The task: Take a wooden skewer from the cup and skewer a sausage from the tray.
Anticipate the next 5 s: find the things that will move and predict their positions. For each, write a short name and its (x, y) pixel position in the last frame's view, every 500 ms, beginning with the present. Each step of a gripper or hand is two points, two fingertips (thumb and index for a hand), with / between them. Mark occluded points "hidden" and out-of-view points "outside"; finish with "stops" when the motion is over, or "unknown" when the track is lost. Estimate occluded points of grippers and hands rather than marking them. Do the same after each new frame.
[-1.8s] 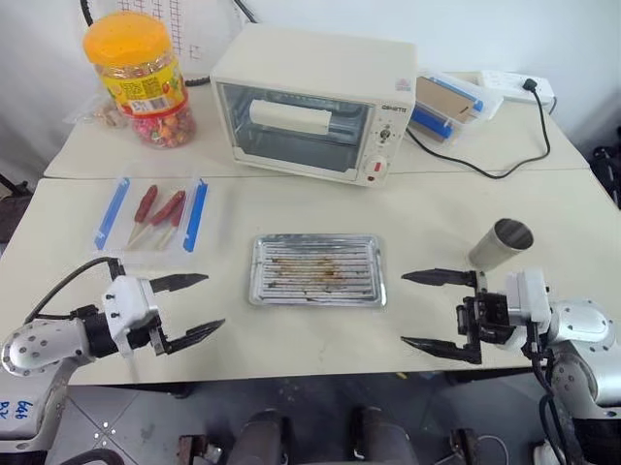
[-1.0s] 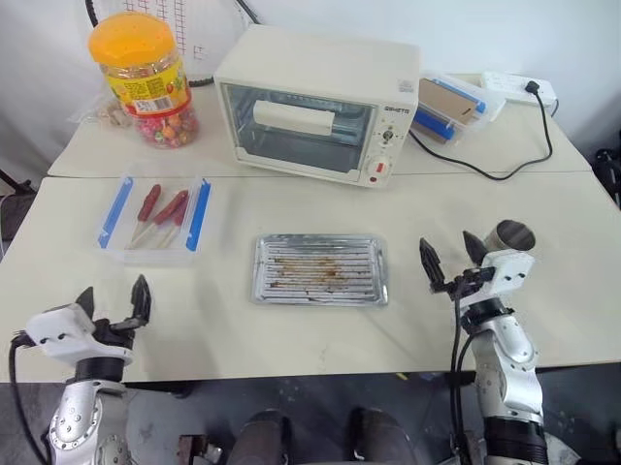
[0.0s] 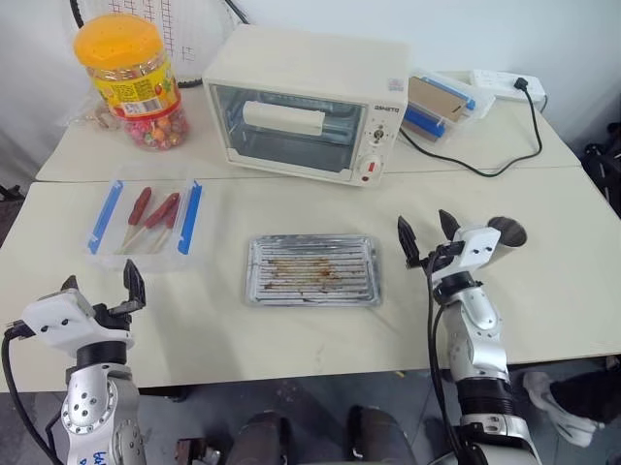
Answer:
red sausage: (141, 205) (141, 205) (141, 205) (141, 205) (141, 205) (141, 205) hidden hidden (137, 203) (294, 93) hidden
red sausage: (162, 210) (162, 210) (162, 210) (162, 210) (162, 210) (162, 210) hidden hidden hidden (354, 89) hidden
red sausage: (173, 212) (173, 212) (173, 212) (173, 212) (173, 212) (173, 212) hidden hidden hidden (359, 78) hidden
wooden skewer: (131, 229) (131, 229) (131, 229) (131, 229) (131, 229) (131, 229) hidden hidden hidden (400, 87) hidden
wooden skewer: (138, 233) (138, 233) (138, 233) (138, 233) (138, 233) (138, 233) hidden hidden hidden (406, 101) hidden
wooden skewer: (162, 237) (162, 237) (162, 237) (162, 237) (162, 237) (162, 237) (162, 237) hidden hidden (406, 95) hidden
white paper tissue: hidden hidden hidden hidden hidden hidden (480, 178) (444, 195) (439, 196) (448, 172) hidden
left gripper: (74, 275)/(129, 259) (78, 273)/(133, 256) (83, 271)/(136, 253) (89, 279)/(142, 262) (109, 289)/(161, 279) (141, 292)/(189, 292) (139, 286)/(187, 283) (148, 277)/(195, 277) (160, 273)/(207, 275) stops
right gripper: (400, 215)/(440, 209) (395, 217)/(435, 209) (391, 220)/(431, 208) (393, 233)/(432, 220) (397, 256)/(437, 243) (407, 269)/(446, 258) (409, 262)/(449, 251) (403, 258)/(442, 247) (400, 253)/(439, 242) (404, 248)/(444, 239) (405, 247)/(446, 237)
hand on the left: outside outside outside outside outside (436, 132)/(409, 146) (177, 210)/(163, 218) (116, 238)/(102, 246) (102, 239)/(89, 243) (326, 143)/(314, 153) outside
hand on the right: outside outside outside outside outside outside (457, 167)/(448, 177) (433, 174)/(433, 169) (432, 175)/(438, 162) outside outside

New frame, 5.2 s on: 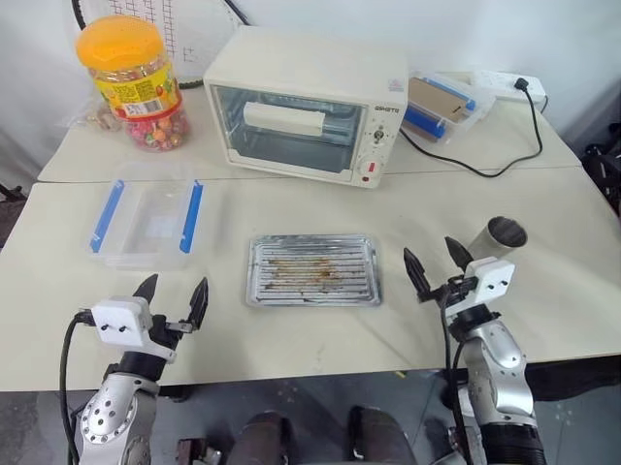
white paper tissue: hidden hidden hidden hidden (592, 155) (590, 145) (609, 53) (605, 98) (585, 105) (529, 93) (426, 174)
right gripper: (405, 247)/(445, 236) (408, 252)/(449, 241) (407, 260)/(447, 248) (404, 258)/(445, 245) (401, 256)/(442, 242) (401, 258)/(442, 244) (402, 262)/(442, 247) stops
hand on the right: outside outside outside outside (591, 183)/(574, 171) (572, 150)/(567, 153) (590, 79)/(607, 87) (597, 125)/(597, 117) (566, 129)/(554, 120) (500, 109)/(485, 108) (413, 181)/(388, 188)

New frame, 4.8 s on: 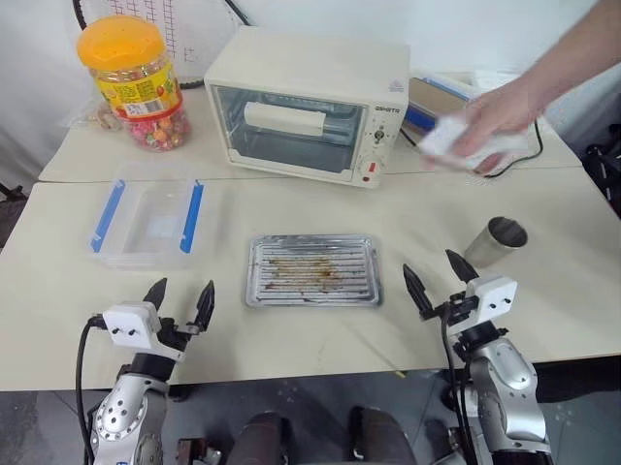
wooden skewer: hidden hidden hidden hidden hidden hidden (514, 179) (502, 227) (494, 244) stops
wooden skewer: hidden hidden hidden hidden hidden hidden (513, 194) (517, 215) (517, 235) (518, 243) (520, 242)
wooden skewer: hidden hidden hidden hidden hidden hidden (560, 195) (540, 227) hidden hidden hidden
white paper tissue: (468, 143) (362, 220) (313, 251) (310, 240) (356, 177) (464, 175) (545, 178) hidden (529, 205) (574, 167) (602, 143)
left gripper: (166, 277)/(212, 280) (167, 278)/(213, 281) (168, 278)/(214, 280) (169, 278)/(215, 281) (169, 280)/(215, 284) (167, 284)/(213, 289) (160, 287)/(208, 294) (150, 278)/(198, 288) (158, 279)/(203, 292) (181, 282)/(220, 303) (190, 287)/(225, 313)
right gripper: (404, 264)/(445, 249) (403, 264)/(445, 250) (402, 265)/(443, 250) (401, 266)/(443, 251) (402, 270)/(443, 253) (401, 277)/(441, 257) (403, 284)/(441, 263) (390, 284)/(426, 260) (396, 283)/(434, 258) (391, 288)/(424, 257) (383, 297)/(409, 261)
hand on the left: outside outside outside outside outside outside (540, 203)/(515, 208) (535, 225)/(517, 229) (545, 239)/(526, 241) (578, 201)/(561, 205) (604, 170)/(592, 174)
hand on the right: (454, 151)/(427, 161) (352, 225)/(329, 229) (296, 252)/(277, 242) (287, 235)/(272, 223) (336, 172)/(330, 159) (441, 176)/(432, 172) (521, 188)/(508, 192) (523, 216)/(508, 218) (521, 215)/(504, 220) (555, 191)/(538, 198) (544, 152)/(521, 136)

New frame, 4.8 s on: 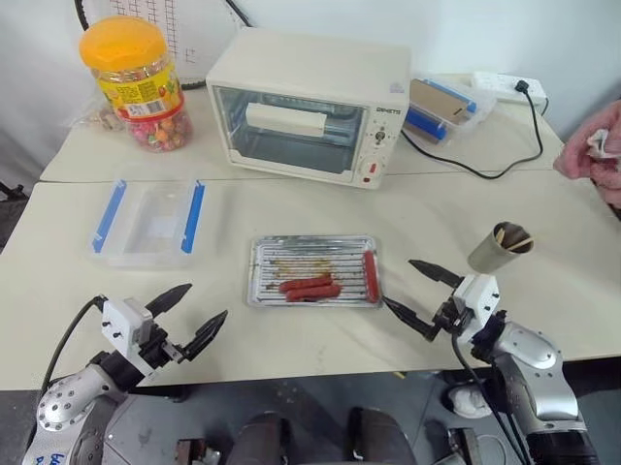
wooden skewer: (496, 243) (496, 243) (496, 243) (496, 243) (496, 243) (496, 243) (496, 243) (496, 240) (496, 227) (496, 214) (493, 207)
wooden skewer: (519, 242) (522, 241) (524, 240) (524, 240) (524, 240) (524, 240) (524, 240) (523, 239) (519, 230) (516, 222) (514, 218)
white paper tissue: (602, 143) hidden hidden (498, 117) (494, 122) (498, 134) (496, 118) hidden hidden (560, 263) (562, 263)
metal cup: (499, 247) (499, 247) (499, 247) (499, 247) (499, 247) (499, 247) (499, 247) (498, 246) (494, 238) (491, 231) (489, 228)
white toaster oven: (308, 104) (308, 104) (308, 104) (306, 107) (301, 121) stops
small plastic box with cardboard: (439, 107) (439, 107) (439, 107) (438, 107) (436, 108) (431, 104) (426, 84) stops
flat white case: (462, 95) (462, 95) (462, 95) hidden hidden (468, 82) (489, 58) (464, 137) stops
left gripper: (192, 284)/(228, 310) (186, 291)/(220, 318) (182, 296)/(214, 324) (183, 293)/(216, 320) (186, 290)/(220, 316) (187, 287)/(220, 314) (183, 283)/(215, 315) (180, 304)/(211, 335) (184, 305)/(215, 336) (188, 307)/(220, 338) (190, 307)/(223, 337)
right gripper: (381, 295)/(408, 260) (386, 300)/(411, 263) (390, 304)/(412, 266) (390, 305)/(413, 267) (391, 306)/(413, 270) (392, 310)/(413, 272) (399, 320)/(419, 280) (402, 315)/(423, 275) (397, 310)/(420, 272) (393, 306)/(416, 269) (390, 304)/(412, 268)
hand on the left: (604, 170)/(592, 174) outside outside (419, 86)/(376, 120) (435, 91)/(394, 123) (445, 98)/(432, 118) (471, 112)/(449, 125) (581, 203)/(556, 211) (553, 209)/(524, 223) (525, 215)/(491, 236) (517, 219)/(479, 243)
hand on the right: (576, 172)/(559, 169) (495, 122)/(464, 88) (424, 78)/(384, 28) (394, 58)/(361, 42) (396, 62)/(357, 52) (472, 78)/(445, 65) (516, 66)/(474, 38) (505, 137)/(470, 113) (510, 158)/(484, 146) (514, 179)/(499, 179) (508, 187)/(493, 193)

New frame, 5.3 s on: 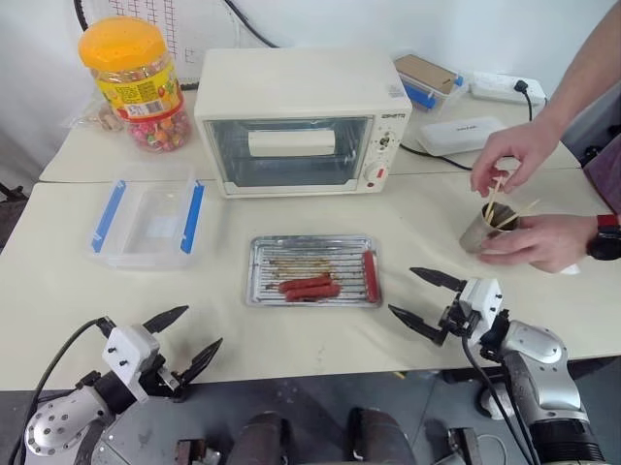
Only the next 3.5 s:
red sausage: (370, 276) (370, 276) (370, 276) (370, 275) (370, 270) (370, 264) stops
clear container with blue clips: (146, 216) (146, 216) (146, 216) (155, 239) stops
left gripper: (189, 306)/(222, 338) (186, 308)/(219, 339) (183, 306)/(217, 337) (186, 303)/(220, 334) (187, 306)/(221, 338) (186, 307)/(220, 338) (179, 308)/(216, 337) (177, 308)/(214, 337)
right gripper: (388, 304)/(409, 268) (385, 297)/(408, 261) (382, 295)/(405, 259) (383, 294)/(406, 258) (384, 298)/(405, 262) (383, 294)/(405, 258) (383, 289)/(406, 254) (383, 286)/(407, 250)
hand on the right: (506, 190)/(483, 194) (347, 95)/(320, 93) (198, 225)/(167, 232) (237, 231)/(202, 235) (360, 220)/(332, 221) (514, 143)/(499, 147) outside outside

